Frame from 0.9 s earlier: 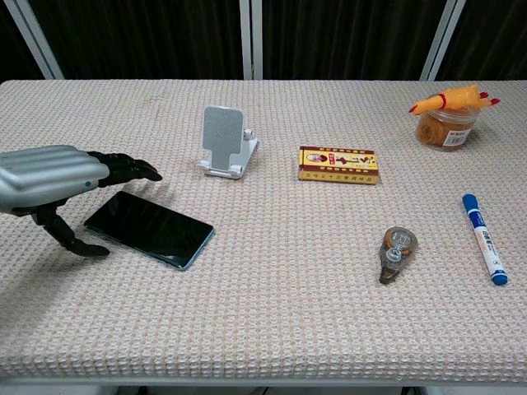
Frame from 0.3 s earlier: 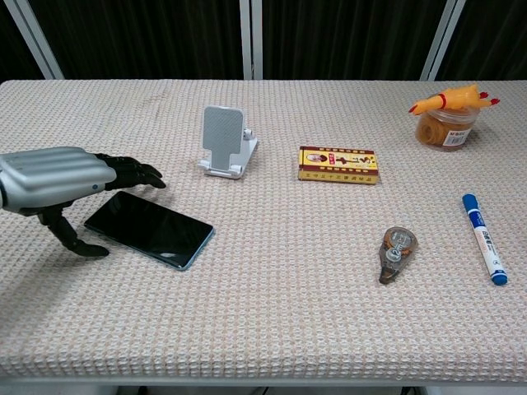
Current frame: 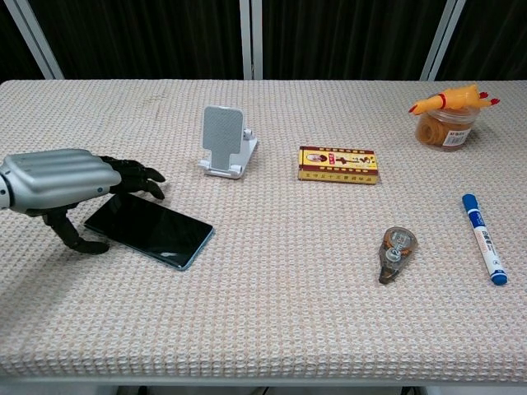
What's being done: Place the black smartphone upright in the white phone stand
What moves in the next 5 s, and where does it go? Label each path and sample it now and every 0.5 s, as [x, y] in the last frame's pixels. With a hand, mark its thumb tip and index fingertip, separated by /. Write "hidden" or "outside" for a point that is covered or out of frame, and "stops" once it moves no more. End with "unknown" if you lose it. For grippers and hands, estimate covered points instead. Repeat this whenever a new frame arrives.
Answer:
black smartphone: [149, 230] [147, 231] [149, 221] [142, 196] [115, 116] [123, 72] [158, 78] [171, 97] [191, 99] [206, 95] [213, 101]
silver and black robot hand: [106, 248]/[162, 197] [108, 244]/[156, 203] [110, 232]/[157, 190] [105, 209]/[152, 162] [75, 127]/[129, 82] [80, 65]/[149, 40] [118, 58]/[187, 58] [138, 75]/[202, 91] [162, 73]/[223, 93] [179, 69]/[237, 89] [186, 79]/[244, 98]

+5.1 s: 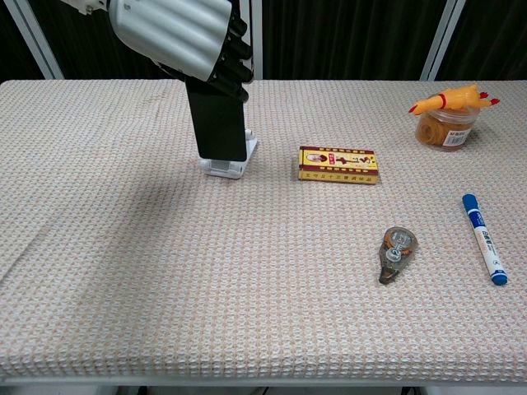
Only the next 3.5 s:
black smartphone: [215, 103] [210, 111] [212, 114] [214, 113] stops
silver and black robot hand: [188, 81]/[245, 100] [185, 89]/[241, 108] [185, 92]/[241, 111] [188, 91]/[244, 108] [186, 82]/[244, 100] [184, 65]/[253, 83] [130, 13]/[177, 0] outside

